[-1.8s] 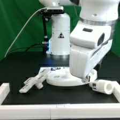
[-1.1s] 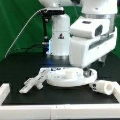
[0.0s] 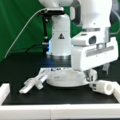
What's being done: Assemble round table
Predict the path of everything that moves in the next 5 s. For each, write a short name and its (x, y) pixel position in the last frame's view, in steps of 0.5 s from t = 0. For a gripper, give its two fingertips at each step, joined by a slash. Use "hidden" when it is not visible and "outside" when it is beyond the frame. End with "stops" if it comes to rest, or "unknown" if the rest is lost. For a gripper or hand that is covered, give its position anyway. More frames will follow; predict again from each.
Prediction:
white cylindrical table leg: (102, 87) (102, 87) (101, 84) (105, 72) (108, 68) (107, 66) (103, 66) (100, 70) (101, 71) stops
white round tabletop: (72, 77) (72, 77) (69, 76) (69, 79) stops
gripper: (92, 80)/(104, 75) (91, 87)/(103, 82) (94, 86)/(100, 83) (97, 73)/(103, 71) (102, 64)/(109, 63) (101, 64)/(108, 62) (98, 63)/(106, 62) (95, 67)/(103, 67) (96, 69)/(104, 68) (87, 64)/(102, 62) (84, 60)/(99, 58)

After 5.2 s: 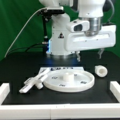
white round tabletop: (69, 80) (69, 80) (69, 80) (69, 80) (70, 82) (73, 85) (74, 86) (79, 90) (81, 92) (83, 93) (84, 94)
gripper: (83, 60)/(98, 58) (74, 69)/(88, 66) (66, 73)/(79, 69) (60, 81)/(73, 76) (62, 80)/(71, 77) (65, 83)/(74, 80) (68, 85)/(77, 82) (73, 89)/(83, 86) (77, 92)/(86, 89) (77, 92)/(86, 89) (78, 95)/(87, 91)

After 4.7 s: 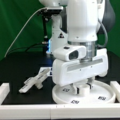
gripper: (77, 93)/(87, 90) (78, 95)/(87, 91) (76, 90)/(91, 86) (90, 74)/(107, 72) (97, 70)/(114, 69) (96, 69)/(113, 69) (97, 67)/(113, 68) (97, 68)/(113, 69) (96, 68)/(112, 70) (95, 69)/(110, 72) (98, 70)/(107, 72)

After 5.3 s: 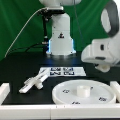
white cylindrical table leg: (103, 67) (101, 54) (100, 55) (99, 56) (96, 58) (91, 65) (87, 72) (85, 75) (83, 77) stops
gripper: (97, 65)/(107, 66) (95, 54)/(106, 54) (98, 56)/(110, 54) (97, 55)/(110, 53) (90, 55)/(102, 55) (84, 62)/(97, 61) (80, 70)/(93, 69) (78, 71)/(91, 70) (77, 75)/(89, 74) (74, 75)/(93, 75) (76, 72)/(97, 69)

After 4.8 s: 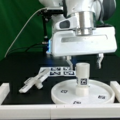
gripper: (75, 71)/(95, 69) (72, 73)/(93, 70) (74, 73)/(88, 71) (78, 72)/(90, 73) (81, 71)/(89, 74) (85, 71)/(88, 74) (81, 71)/(98, 73) (73, 74)/(94, 72) (77, 74)/(90, 73) (76, 74)/(87, 75) (79, 73)/(84, 75)

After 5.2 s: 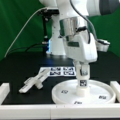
gripper: (79, 73)/(83, 75) (76, 73)/(94, 74) (75, 74)/(95, 73) (74, 75)/(93, 73) (78, 75)/(91, 74) (80, 74)/(90, 76) (80, 74)/(90, 76) (76, 75)/(96, 75) (74, 74)/(93, 71) (75, 76)/(90, 73) (77, 75)/(90, 74)

